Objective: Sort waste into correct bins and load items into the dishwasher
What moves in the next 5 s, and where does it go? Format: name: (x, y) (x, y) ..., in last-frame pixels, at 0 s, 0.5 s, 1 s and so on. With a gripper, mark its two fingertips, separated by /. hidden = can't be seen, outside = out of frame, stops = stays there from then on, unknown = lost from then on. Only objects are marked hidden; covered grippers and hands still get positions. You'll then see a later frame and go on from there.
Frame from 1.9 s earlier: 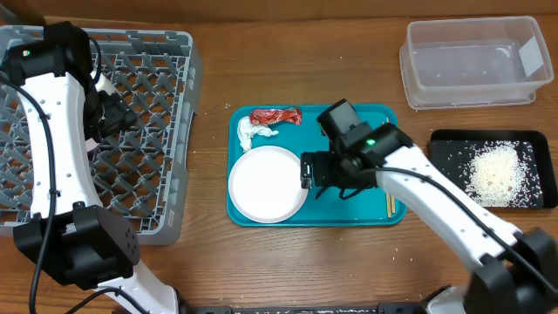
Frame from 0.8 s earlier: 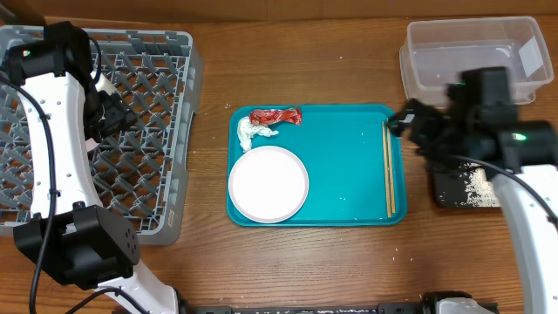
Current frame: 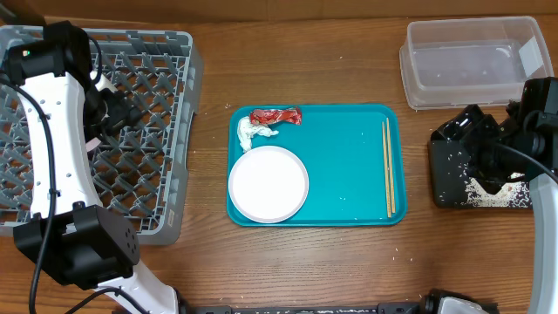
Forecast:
white plate: (269, 184) (269, 184) (269, 184) (269, 184) (269, 184) (268, 184) (266, 172) (228, 95) (186, 53) (180, 46) (184, 47)
robot's left gripper: (93, 158)/(133, 128) (207, 151)/(246, 132) (285, 153)/(320, 154) (309, 187)/(325, 188) (295, 179)/(309, 179) (296, 189)/(308, 188) (299, 185)/(299, 185) (268, 81)/(268, 81) (206, 60)/(206, 60) (195, 68)/(195, 68) (184, 66)/(184, 66)

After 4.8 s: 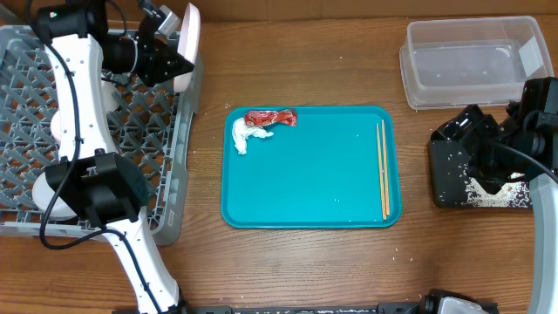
white plate: (187, 48) (179, 46) (177, 53) (177, 64) (177, 64) (177, 64) hidden hidden (177, 64) stops
crumpled white napkin: (248, 134) (248, 134) (248, 134) (248, 134) (248, 134) (248, 134) (248, 134) (248, 134) (248, 134) (253, 143) (258, 152)
robot's left gripper: (191, 67)/(191, 67) (182, 65)/(182, 65) (183, 71)/(184, 71) (139, 64)/(152, 61) (139, 65)/(150, 54) (213, 98)/(256, 103) (235, 133)/(257, 133) (230, 137)/(251, 136) (230, 147)/(247, 146) (238, 150)/(242, 149) (246, 166)/(247, 166)

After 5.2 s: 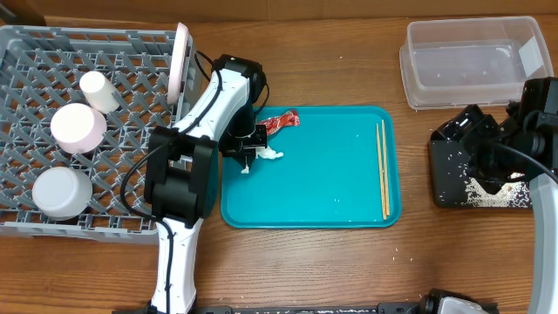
crumpled white napkin: (260, 155) (289, 144) (335, 164) (327, 178) (323, 183) (323, 183) (323, 183) (331, 180) (338, 177) (343, 175) hidden
red wrapper: (275, 125) (276, 135) hidden hidden (276, 137) stops
robot's left gripper: (248, 169)/(248, 169) (275, 160)/(276, 160) (317, 173)/(317, 173) (302, 181)/(344, 188) (236, 130)/(290, 130) (92, 141)/(161, 128) (70, 154)/(142, 138) (80, 144)/(150, 129) (89, 136)/(157, 123) stops
robot's right gripper: (439, 131)/(469, 169) (439, 131)/(469, 169) (439, 131)/(469, 169) (439, 131)/(469, 169) (439, 131)/(469, 169) (439, 131)/(469, 169) (363, 142)/(398, 165) (291, 171)/(330, 178) (311, 183)/(318, 184) (368, 101)/(368, 101) (468, 7)/(479, 17)

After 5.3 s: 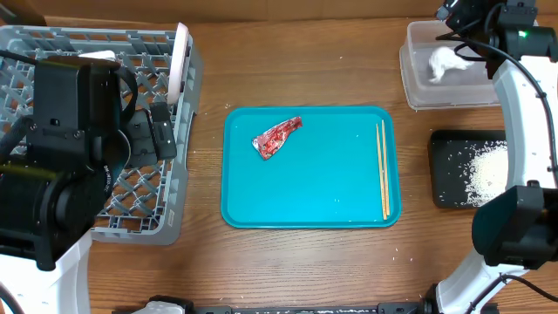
red wrapper: (276, 137) (276, 137) (276, 137) (276, 137) (276, 137) (276, 138) (288, 133) (359, 77) (440, 59) (460, 77) (462, 81)
robot's right gripper: (448, 4)/(483, 33) (364, 40)/(391, 65) (284, 101)/(323, 120) (276, 106)/(310, 128) (267, 117)/(296, 136) (270, 120)/(297, 139) (284, 130)/(284, 130) (370, 72)/(370, 72) (463, 38)/(469, 64) (474, 24)/(483, 61) outside

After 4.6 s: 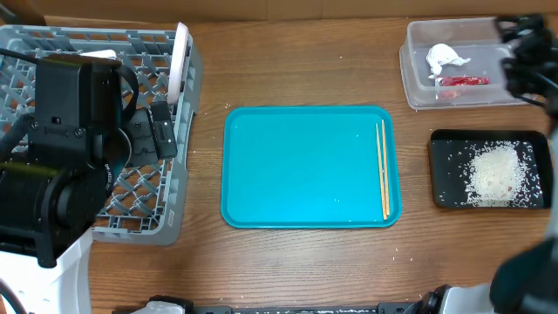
robot's left gripper: (90, 135)/(158, 122) (91, 135)/(159, 122) (92, 134)/(159, 121) (151, 124)/(207, 105) (291, 154)/(345, 142) (329, 158)/(366, 152) (359, 162)/(392, 158) (355, 165)/(382, 162) (355, 161)/(383, 159) (352, 164)/(379, 161) (355, 164)/(375, 162)
robot's right gripper: (500, 19)/(506, 58) outside outside stops

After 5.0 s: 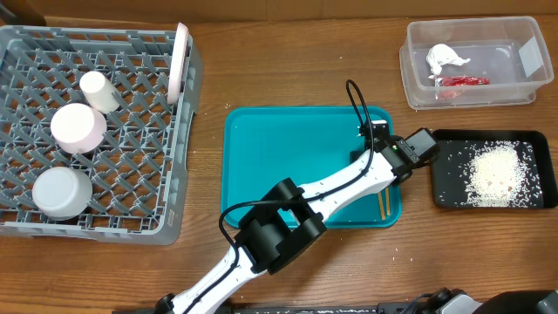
wooden chopstick: (377, 172) (352, 178) (296, 151) (229, 122) (167, 137) (153, 141) (150, 140) hidden hidden hidden hidden
robot's left gripper: (355, 164)/(375, 162) (355, 168)/(355, 168) (303, 135)/(303, 135) (227, 107)/(228, 107) (163, 133)/(163, 133) (152, 134)/(152, 134) (151, 129)/(152, 129) (151, 125)/(158, 125) (144, 126)/(185, 125) (155, 152)/(198, 148) (233, 123)/(274, 127)

